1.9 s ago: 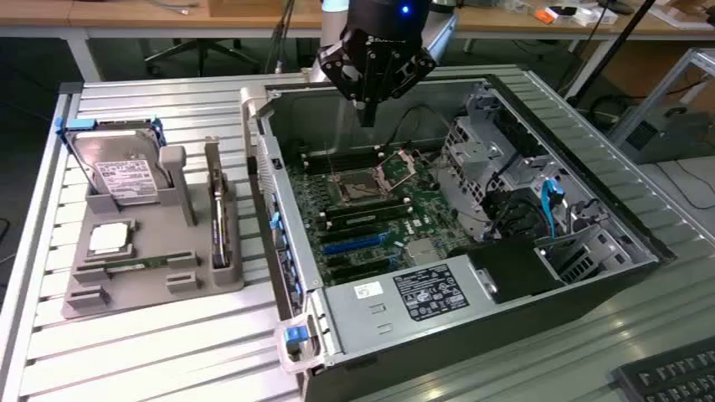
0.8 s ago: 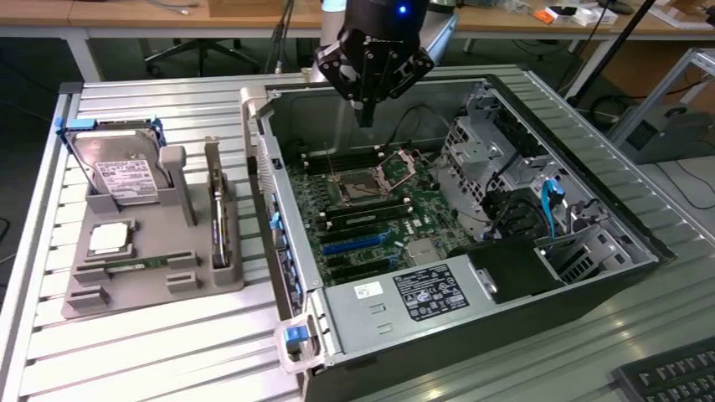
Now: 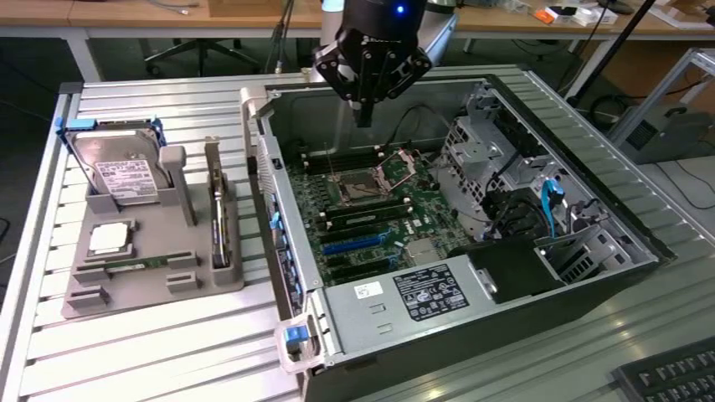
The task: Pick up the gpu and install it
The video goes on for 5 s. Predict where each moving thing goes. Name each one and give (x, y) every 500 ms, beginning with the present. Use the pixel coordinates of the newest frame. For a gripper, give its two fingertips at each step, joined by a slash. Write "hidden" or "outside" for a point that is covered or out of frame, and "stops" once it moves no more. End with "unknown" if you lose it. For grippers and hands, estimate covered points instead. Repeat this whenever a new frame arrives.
robot gripper: (361, 124)/(368, 124) (359, 125)/(365, 125) (357, 125)/(364, 125) (355, 125)/(362, 125) (353, 125)/(360, 125) (352, 125)/(358, 125) (350, 125)/(357, 125) (349, 126)/(355, 126) stops

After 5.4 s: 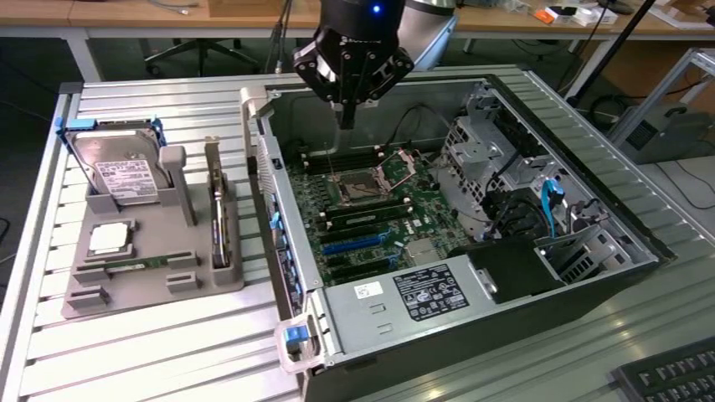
robot gripper: (343, 126)/(350, 126) (340, 126)/(347, 126) (338, 126)/(345, 126) (337, 127)/(344, 127) (335, 127)/(342, 127) (333, 127)/(340, 127) (332, 127)/(339, 127) (330, 127)/(337, 127) (328, 128)/(335, 128) stops

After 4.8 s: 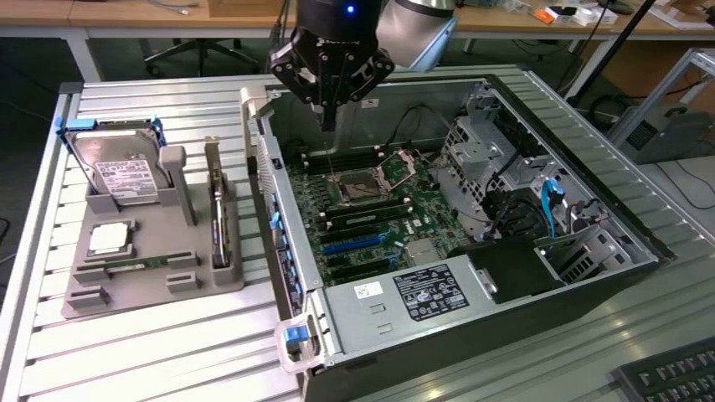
robot gripper: (325, 128)/(332, 128) (322, 128)/(329, 128) (320, 129)/(327, 129) (318, 130)/(325, 130) (316, 130)/(323, 130) (314, 130)/(320, 130) (312, 130)/(318, 130) (310, 130)/(317, 130) stops

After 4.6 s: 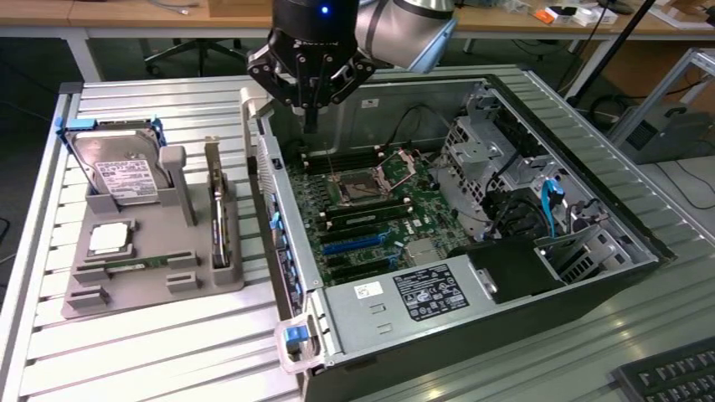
robot gripper: (307, 131)/(314, 131) (305, 131)/(312, 131) (302, 131)/(309, 131) (300, 132)/(307, 132) (299, 132)/(305, 132) (297, 132)/(303, 132) (294, 132)/(301, 132) (292, 132)/(299, 132) (290, 133)/(297, 133) stops

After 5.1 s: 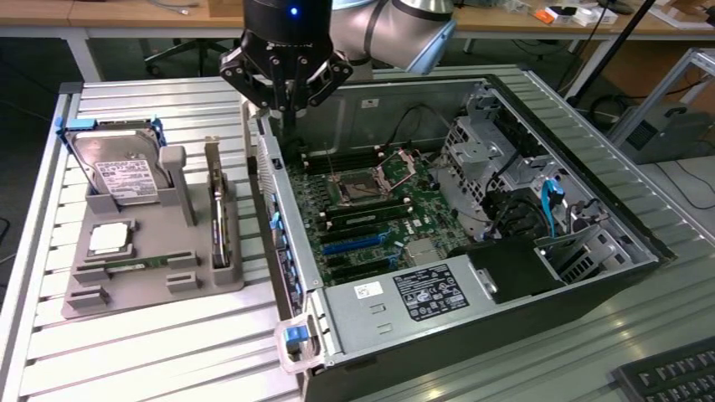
robot gripper: (285, 134)/(292, 134) (283, 134)/(289, 134) (280, 134)/(287, 134) (277, 135)/(284, 135) (274, 135)/(281, 135) (271, 135)/(278, 135) (266, 136)/(273, 136) (262, 137)/(269, 137) (259, 137)/(265, 137) (256, 138)/(262, 138) (253, 138)/(259, 138)

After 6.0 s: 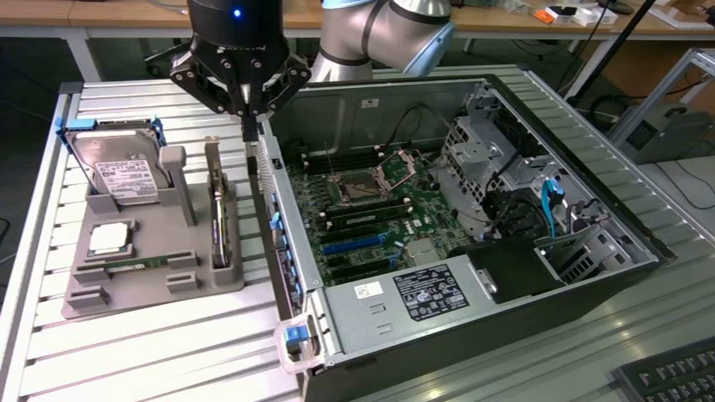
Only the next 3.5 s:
robot gripper: (247, 138)/(254, 138) (244, 139)/(251, 139) (240, 140)/(247, 140) (237, 141)/(244, 141) (233, 141)/(240, 141) (230, 141)/(236, 141) (226, 141)/(233, 141) (222, 142)/(230, 142)

